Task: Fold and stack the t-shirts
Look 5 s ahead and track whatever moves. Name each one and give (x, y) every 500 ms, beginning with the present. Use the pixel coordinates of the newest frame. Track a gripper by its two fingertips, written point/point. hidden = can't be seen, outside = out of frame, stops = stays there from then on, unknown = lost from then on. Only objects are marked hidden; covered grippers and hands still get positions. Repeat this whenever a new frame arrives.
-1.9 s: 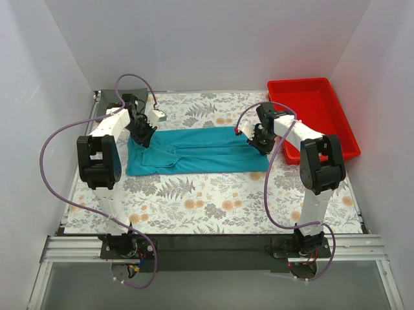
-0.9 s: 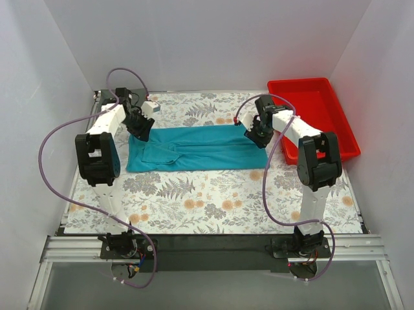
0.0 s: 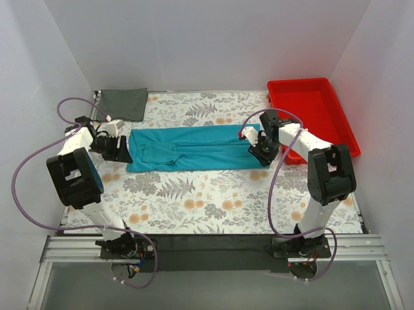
teal t-shirt: (197, 149) (197, 149) (197, 152) (199, 158) stops
robot's left gripper: (124, 161)/(133, 161) (131, 168)/(137, 168) (129, 173)/(130, 173) (127, 171)/(132, 171) (137, 165)/(142, 164) (140, 171)/(147, 169) (144, 172)/(150, 170) (149, 162)/(150, 162) (156, 146)/(157, 146) (159, 139)/(162, 136) (153, 149)/(158, 147)
robot's right gripper: (263, 166)/(266, 160) (264, 167)/(266, 163) (267, 167)/(267, 167) (263, 174)/(266, 167) (216, 158)/(221, 154) (185, 176)/(190, 173) (199, 174)/(203, 170) (215, 176)/(219, 172) (224, 177)/(228, 173) (228, 176)/(232, 170) (240, 141)/(244, 137)

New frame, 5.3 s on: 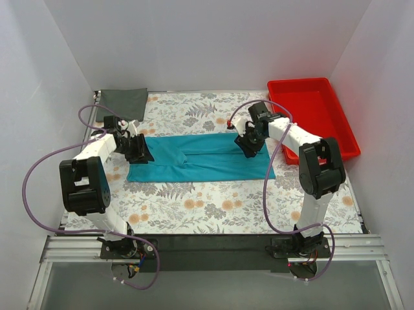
teal t-shirt: (199, 158) (199, 158) (201, 158) (202, 157) (205, 150) (209, 148) (208, 167) (206, 181) (201, 164) (199, 155) (199, 154)
robot's left gripper: (148, 162)/(154, 160) (147, 165)/(153, 163) (147, 167)/(153, 165) (146, 169)/(151, 167) (150, 143)/(154, 142) (151, 117)/(157, 116) (155, 143)/(161, 141) (177, 148)/(181, 147) (184, 129)/(187, 128) (182, 122)/(189, 120) (181, 149)/(185, 148)
robot's right gripper: (247, 157)/(251, 150) (253, 163)/(255, 159) (256, 161)/(256, 161) (256, 161)/(257, 159) (244, 139)/(246, 137) (252, 151)/(252, 150) (236, 201)/(236, 199) (227, 194)/(228, 193) (235, 166)/(235, 165) (229, 142)/(231, 141) (219, 151)/(219, 151)

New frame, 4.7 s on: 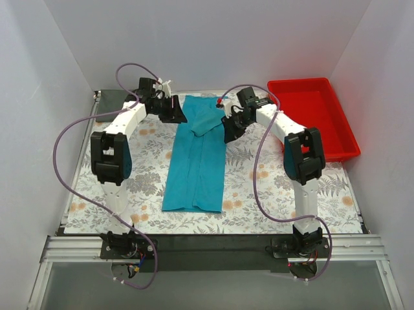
teal t-shirt: (199, 155) (200, 153) (203, 148) (204, 145) (204, 145) (204, 145) (204, 145) (205, 146) (206, 149) (206, 140) (206, 133)
robot's left gripper: (181, 122)/(187, 121) (181, 149)/(185, 148) (184, 142)/(189, 140) (168, 96)/(183, 104) (180, 180)/(186, 199) (182, 196)/(184, 210) (186, 194)/(186, 203) (188, 196)/(188, 197) (186, 194)/(186, 196) (185, 156)/(185, 157) (188, 134)/(189, 136)
robot's right gripper: (225, 142)/(225, 142) (221, 150)/(221, 150) (224, 142)/(226, 139) (224, 102)/(234, 82) (226, 193)/(223, 171) (224, 202)/(222, 190) (222, 196)/(222, 194) (221, 195)/(221, 195) (224, 194)/(224, 194) (223, 158)/(223, 158) (223, 136)/(223, 136)

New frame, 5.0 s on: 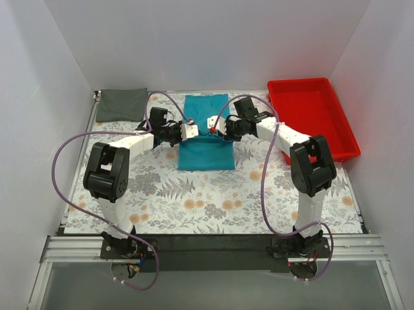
teal t-shirt: (206, 133) (206, 131) (206, 130) (206, 126) stops
robot's left gripper: (188, 136)/(188, 138) (189, 133)/(189, 134) (189, 130)/(189, 131) (189, 125)/(190, 129) (172, 103)/(179, 113) (180, 143)/(183, 151) (193, 150)/(195, 152) (203, 153)/(203, 152) (197, 157)/(199, 150) (190, 160)/(191, 152) (188, 156)/(189, 148)
robot's right gripper: (223, 137)/(223, 137) (223, 137)/(223, 137) (223, 133)/(223, 133) (223, 133)/(224, 127) (226, 111)/(229, 102) (223, 149)/(223, 145) (213, 151)/(213, 151) (205, 153)/(205, 153) (209, 155)/(214, 158) (215, 152)/(222, 157) (216, 148)/(222, 152)

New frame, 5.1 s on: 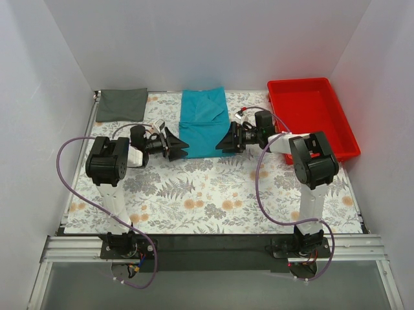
teal t-shirt: (204, 124) (204, 124) (204, 124) (204, 124) (204, 124) (204, 124) (205, 125) (207, 131) (206, 169) (204, 173) (206, 180)
robot's left gripper: (188, 153)/(189, 145) (186, 153)/(189, 145) (181, 138)/(185, 137) (182, 151)/(185, 156) (183, 152)/(185, 158) (184, 154)/(185, 156) (186, 140)/(186, 141) (187, 160)/(187, 161) (189, 172)/(189, 173) (188, 153)/(188, 154) (184, 171)/(186, 173)
robot's right gripper: (216, 147)/(222, 150) (220, 147)/(226, 150) (224, 143)/(230, 141) (224, 149)/(227, 142) (227, 159)/(228, 151) (227, 153)/(227, 153) (228, 140)/(228, 140) (233, 159)/(233, 159) (232, 176)/(232, 176) (229, 160)/(229, 160) (230, 174)/(231, 170)

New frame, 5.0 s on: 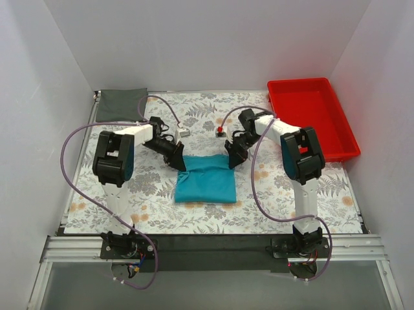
teal t-shirt: (206, 180) (206, 187) stops
robot's left gripper: (185, 169)/(187, 171) (185, 150)/(188, 158) (207, 161)/(208, 172) (208, 165)/(208, 174) (206, 174)/(206, 175) (206, 172)/(206, 173) (206, 167)/(206, 168) (206, 162)/(206, 163) (202, 153)/(202, 160) (180, 152)/(185, 157) (178, 161)/(185, 164)
robot's right gripper: (229, 168)/(229, 167) (227, 150)/(228, 148) (213, 153)/(213, 153) (208, 157)/(208, 157) (204, 164)/(204, 164) (205, 174)/(205, 174) (206, 177)/(206, 177) (206, 177)/(206, 177) (208, 169)/(208, 168) (220, 158)/(223, 153) (226, 168)/(229, 163)

